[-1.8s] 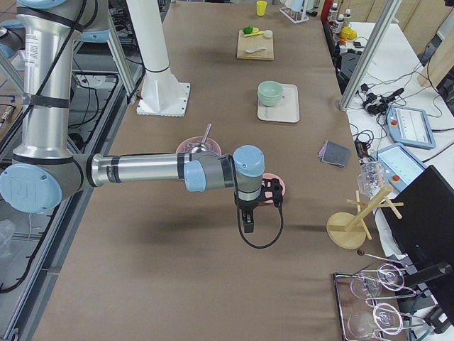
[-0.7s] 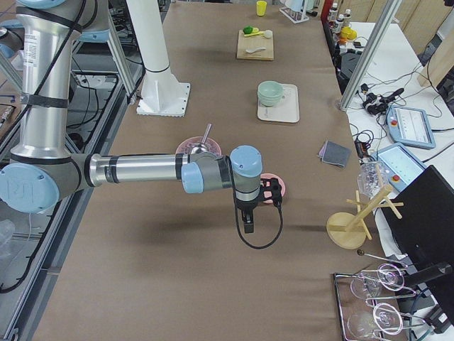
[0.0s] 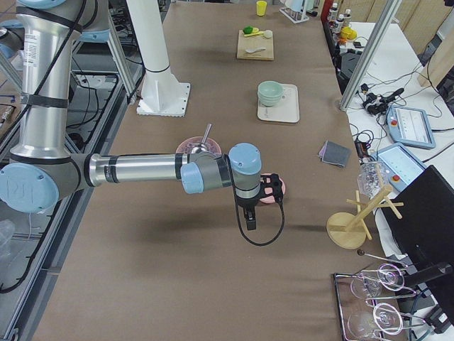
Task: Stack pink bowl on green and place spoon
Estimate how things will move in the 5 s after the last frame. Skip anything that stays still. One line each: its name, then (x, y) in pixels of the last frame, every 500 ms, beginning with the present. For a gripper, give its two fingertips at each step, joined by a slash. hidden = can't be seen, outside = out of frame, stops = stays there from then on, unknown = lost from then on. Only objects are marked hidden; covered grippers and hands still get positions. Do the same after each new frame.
small pink bowl: (269, 188) (269, 188) (269, 188) (269, 188) (269, 188) (269, 188) (268, 185) (270, 176) (277, 159) (284, 141) (284, 115)
right gripper: (252, 229)/(252, 223) (253, 228)/(253, 222) (254, 227)/(254, 221) (255, 225)/(255, 220) (266, 216)/(266, 209) (276, 206)/(276, 199) (275, 202)/(275, 197) (277, 191)/(277, 188) (281, 173)/(281, 170) (285, 155)/(285, 152) (283, 128)/(284, 125)

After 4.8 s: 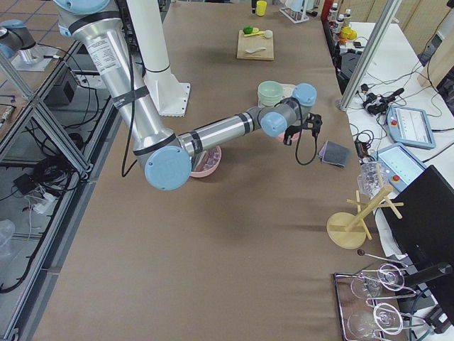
small pink bowl: (287, 131) (281, 94) (274, 79) (271, 81) (270, 86) stops
white spoon: (255, 50) (255, 50) hidden hidden (255, 50) (256, 50) (256, 51) (257, 51) (262, 54) (273, 66) (279, 76)
left gripper: (253, 14)/(254, 11) (262, 29)/(260, 26) (264, 35)/(261, 32) (262, 36)/(261, 33) (261, 38)/(261, 35) (260, 42)/(261, 39) (259, 48)/(260, 45) (260, 53)/(260, 50) (265, 55)/(265, 53) (277, 67)/(277, 64) (284, 70)/(282, 67)
right gripper: (287, 145)/(287, 142) (278, 105)/(278, 102) (270, 89)/(271, 87) (266, 89)/(268, 87) (265, 92)/(267, 90) (265, 93)/(267, 91) (266, 94)/(268, 91) (267, 96)/(269, 92) (271, 105)/(273, 101) (277, 134)/(278, 129) (281, 151)/(283, 146)

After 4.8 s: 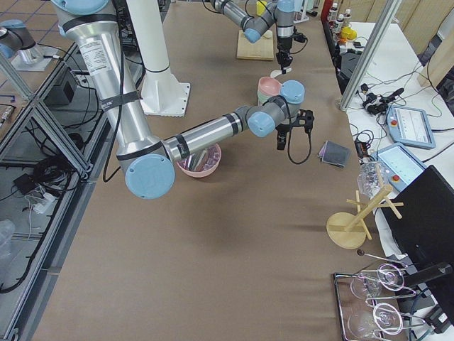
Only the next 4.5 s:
white spoon: (279, 72) (279, 80) (279, 87) stops
left gripper: (284, 74)/(284, 70) (283, 65)/(280, 62) (283, 56)/(277, 53) outside outside outside outside outside outside outside
right gripper: (280, 150)/(282, 145) (283, 153)/(284, 148) (285, 156)/(286, 151) (287, 176)/(285, 171) (287, 199)/(284, 196) (288, 221)/(282, 218) (285, 225)/(279, 222) (282, 230)/(276, 226) stops

